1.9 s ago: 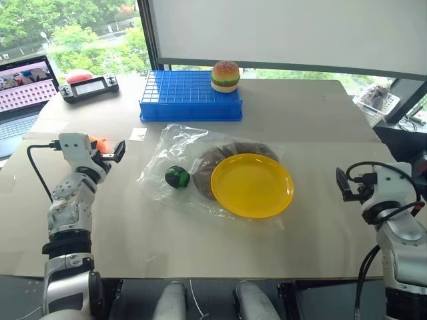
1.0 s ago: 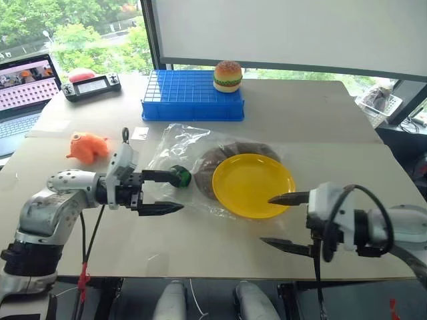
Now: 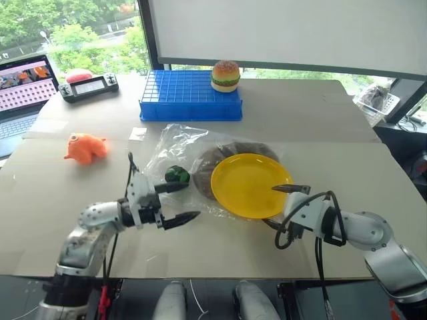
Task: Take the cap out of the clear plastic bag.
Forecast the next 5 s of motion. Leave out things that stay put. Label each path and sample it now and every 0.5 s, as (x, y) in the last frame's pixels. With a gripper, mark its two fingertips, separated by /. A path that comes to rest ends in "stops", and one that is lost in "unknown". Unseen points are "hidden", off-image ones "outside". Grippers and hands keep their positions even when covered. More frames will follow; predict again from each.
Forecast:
yellow plate: (252, 186) (255, 179) (268, 163) (348, 140) (369, 149) (373, 155) (377, 158) stops
round green and black toy: (177, 177) (177, 177) (177, 177) (177, 177) (177, 177) (179, 176) (182, 176) (185, 177) (186, 178) (183, 167) (154, 128)
clear plastic bag: (214, 175) (214, 175) (214, 175) (214, 175) (214, 175) (216, 174) (218, 174) (220, 174) (220, 174) (218, 170) (206, 159)
brown cap: (236, 173) (236, 173) (236, 173) (236, 173) (236, 173) (238, 173) (241, 173) (243, 173) (244, 173) (243, 171) (219, 168)
left gripper: (189, 185)/(201, 213) (190, 197)/(201, 226) (193, 197)/(204, 227) (196, 200)/(207, 230) (197, 200)/(208, 229) (182, 181)/(196, 205) (163, 157)/(181, 176) (170, 159)/(186, 173) (179, 168)/(192, 178) (182, 164)/(191, 171) (154, 127)/(163, 132)
right gripper: (272, 188)/(261, 219) (265, 203)/(263, 211) (277, 187)/(275, 193) (349, 160)/(347, 164) (360, 160)/(358, 164) (316, 173)/(309, 186) (263, 187)/(249, 210) (250, 190)/(233, 215) (244, 191)/(227, 216) (240, 195)/(222, 220) (239, 202)/(222, 226)

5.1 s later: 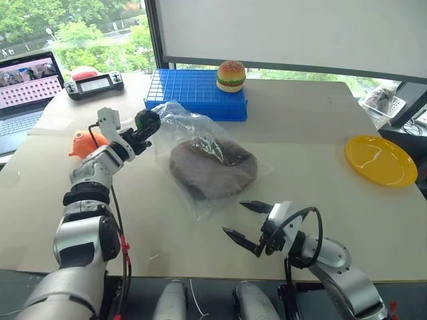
round green and black toy: (147, 121) (181, 175) (171, 171) (178, 172) (176, 168) (160, 147) (142, 146) (124, 146) (117, 146) stops
clear plastic bag: (204, 157) (204, 172) (200, 174) (200, 174) (201, 175) (201, 174) (200, 173) (198, 173) (191, 172) (193, 173) (195, 171)
brown cap: (213, 168) (226, 181) (224, 185) (224, 185) (225, 185) (224, 184) (224, 184) (224, 184) (219, 183) stops
left gripper: (148, 120)/(157, 125) (181, 173)/(191, 181) (169, 171)/(179, 177) (166, 173)/(179, 180) (176, 166)/(188, 176) (160, 142)/(169, 148) (148, 120)/(155, 123) (136, 98)/(141, 97) (129, 110)/(139, 114) (165, 172)/(181, 199) (179, 163)/(195, 190)
right gripper: (239, 203)/(222, 227) (247, 199)/(230, 223) (250, 196)/(234, 221) (248, 197)/(232, 222) (247, 200)/(231, 224) (247, 198)/(231, 221) (247, 183)/(229, 204) (248, 168)/(228, 186) (250, 155)/(228, 171) (242, 145)/(222, 162) (232, 172)/(222, 189)

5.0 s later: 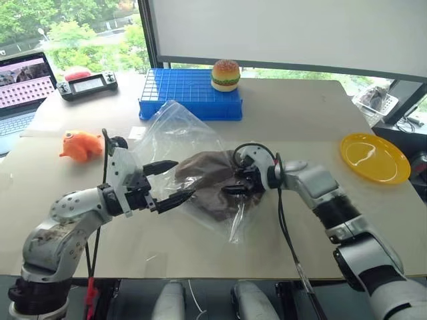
clear plastic bag: (195, 171) (197, 173) (199, 175) (195, 175) (198, 174) (199, 174) (201, 174) (203, 173) (202, 173) (225, 165) (218, 169)
brown cap: (219, 185) (218, 189) (217, 195) (213, 195) (218, 192) (220, 191) (220, 192) (219, 193) (216, 191) (250, 167) (237, 164)
left gripper: (179, 163)/(195, 190) (181, 158)/(198, 185) (183, 154)/(201, 181) (183, 155)/(201, 182) (184, 159)/(201, 185) (185, 160)/(202, 186) (186, 159)/(203, 185) (187, 158)/(204, 184) (191, 158)/(208, 184) (198, 157)/(213, 182) (197, 158)/(212, 184)
right gripper: (232, 172)/(222, 189) (231, 176)/(224, 189) (230, 183)/(228, 189) (228, 179)/(224, 187) (238, 157)/(231, 177) (238, 192)/(239, 223) (242, 199)/(242, 217) (244, 209)/(243, 213) (245, 208)/(244, 213) (282, 164)/(282, 168) (260, 153)/(260, 157)

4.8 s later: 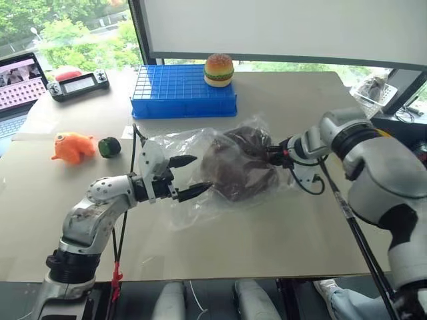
clear plastic bag: (220, 169) (215, 169) (218, 169) (221, 168) (225, 167) (221, 168) (215, 167) (216, 167) (218, 166) (225, 161) (224, 166)
brown cap: (240, 164) (234, 164) (238, 163) (241, 163) (246, 163) (244, 163) (236, 162) (235, 160) (235, 157) (238, 150) (227, 152)
left gripper: (197, 158)/(213, 183) (196, 159)/(211, 185) (200, 158)/(216, 184) (202, 158)/(217, 184) (203, 159)/(218, 185) (201, 167)/(213, 193) (195, 173)/(207, 201) (190, 173)/(203, 200) (186, 171)/(200, 198) stops
right gripper: (263, 152)/(262, 157) (256, 153)/(256, 157) (272, 148)/(276, 167) (249, 161)/(254, 196) (239, 159)/(231, 188) (256, 177)/(251, 203) (241, 176)/(236, 197) (243, 174)/(240, 188) (250, 170)/(248, 180) (259, 159)/(258, 163) (246, 152)/(250, 162)

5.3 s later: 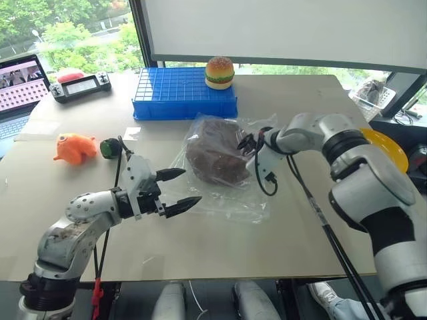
clear plastic bag: (223, 169) (219, 170) (222, 170) (224, 170) (225, 169) (227, 164) (228, 158) (228, 155) (227, 155) (234, 157) (234, 164)
brown cap: (221, 153) (221, 153) (224, 153) (228, 152) (230, 153) (230, 151) (229, 149) (226, 147) (224, 145) (231, 148) (235, 167)
left gripper: (186, 171)/(202, 197) (185, 166)/(199, 194) (174, 158)/(183, 191) (189, 166)/(190, 195) (203, 172)/(197, 183) (215, 167)/(209, 173) (219, 164)/(217, 168) (228, 169)/(227, 172) (232, 168)/(231, 171) (231, 171)/(231, 173) (231, 174)/(230, 177)
right gripper: (238, 147)/(246, 162) (251, 117)/(255, 146) (250, 153)/(236, 174) (242, 180)/(226, 191) (230, 192)/(216, 205) (226, 193)/(216, 206) (233, 180)/(227, 189) (223, 163)/(213, 176) (214, 152)/(202, 163) (214, 159)/(210, 164) (219, 179)/(215, 183)

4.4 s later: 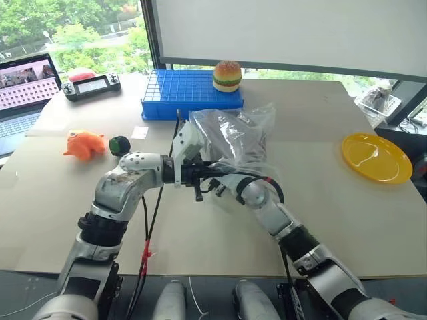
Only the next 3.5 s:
clear plastic bag: (234, 156) (234, 163) (235, 170) (235, 172) (232, 179) (221, 181) (218, 183) (216, 184)
brown cap: (230, 145) (234, 163) (237, 182) (262, 210) (300, 63) (260, 155) (261, 157) (262, 160)
left gripper: (232, 170)/(231, 173) (231, 173)/(231, 176) (231, 176)/(230, 179) (235, 173)/(234, 176) (227, 179)/(226, 182) (206, 194)/(204, 197) (189, 176)/(193, 187) (173, 158)/(183, 177)
right gripper: (213, 155)/(209, 160) (218, 175)/(214, 179) (223, 194)/(220, 198) (257, 197)/(254, 201) (320, 53)/(317, 63) (254, 168)/(250, 172) (273, 158)/(263, 164) (292, 147)/(276, 156)

